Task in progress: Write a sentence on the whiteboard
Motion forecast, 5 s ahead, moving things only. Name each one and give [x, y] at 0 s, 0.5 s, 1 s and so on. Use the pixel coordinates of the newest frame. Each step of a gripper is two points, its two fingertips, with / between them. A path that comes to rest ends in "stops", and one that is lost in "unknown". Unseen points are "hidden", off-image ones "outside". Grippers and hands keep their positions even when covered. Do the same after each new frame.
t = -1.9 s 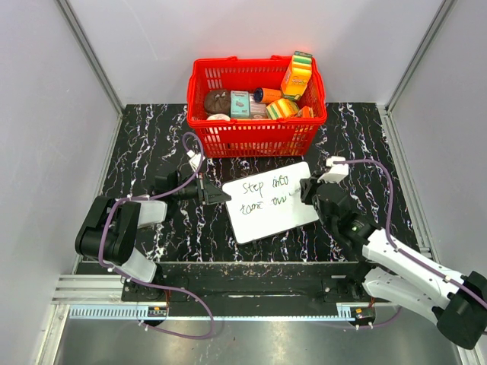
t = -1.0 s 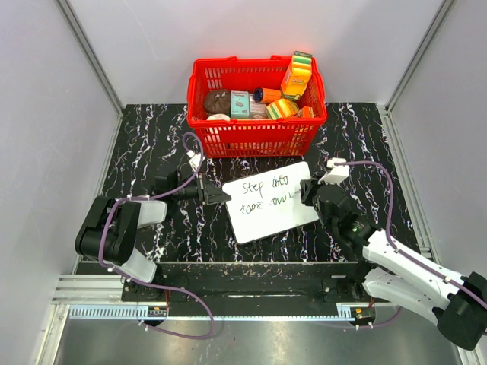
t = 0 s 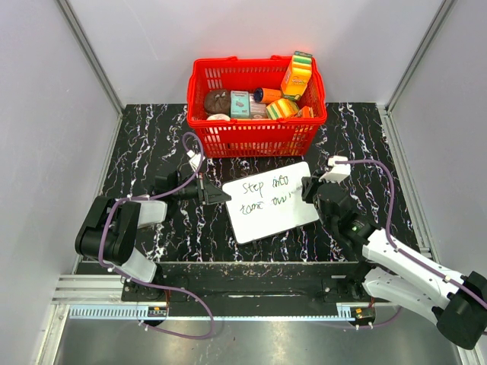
whiteboard marker: [307, 188] [307, 189] [309, 192] [311, 190] [310, 186] [310, 185] [310, 188] [311, 191] [311, 187] [312, 183] [314, 180]
robot's right gripper: [305, 177]/[307, 178] [305, 179]/[308, 180] [307, 183]/[310, 183] [309, 181]/[311, 181] [308, 176]/[310, 176] [307, 174]/[310, 175] [306, 178]/[309, 178] [308, 182]/[311, 182] [310, 178]/[312, 179] [308, 174]/[311, 174] [312, 171]/[314, 171]

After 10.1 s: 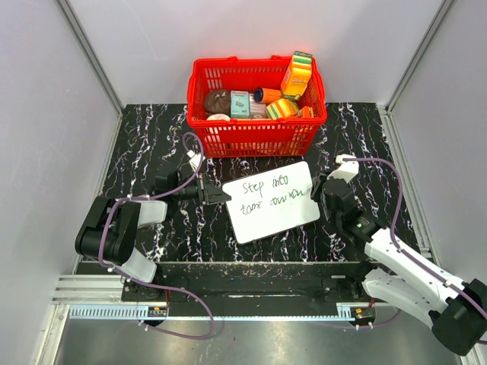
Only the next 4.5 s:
whiteboard marker: [317, 187] [315, 183] [319, 179] [327, 176] [327, 183] [318, 196] [308, 216] [302, 234] [301, 242] [301, 242]
robot's left gripper: [231, 197]/[231, 198] [231, 197]/[231, 198] [231, 197]/[231, 198] [231, 197]/[231, 198] [231, 198]/[233, 200] [218, 187]/[229, 193] [196, 183]/[214, 182] [186, 176]/[204, 175] [183, 170]/[200, 174] [184, 169]/[200, 176]
robot's right gripper: [315, 178]/[318, 179] [315, 175]/[318, 175] [315, 172]/[318, 173] [331, 165]/[333, 166] [326, 174]/[328, 174] [320, 186]/[322, 186] [311, 203]/[312, 204] [303, 233]/[305, 235] [303, 234]/[306, 237] [301, 221]/[315, 236]

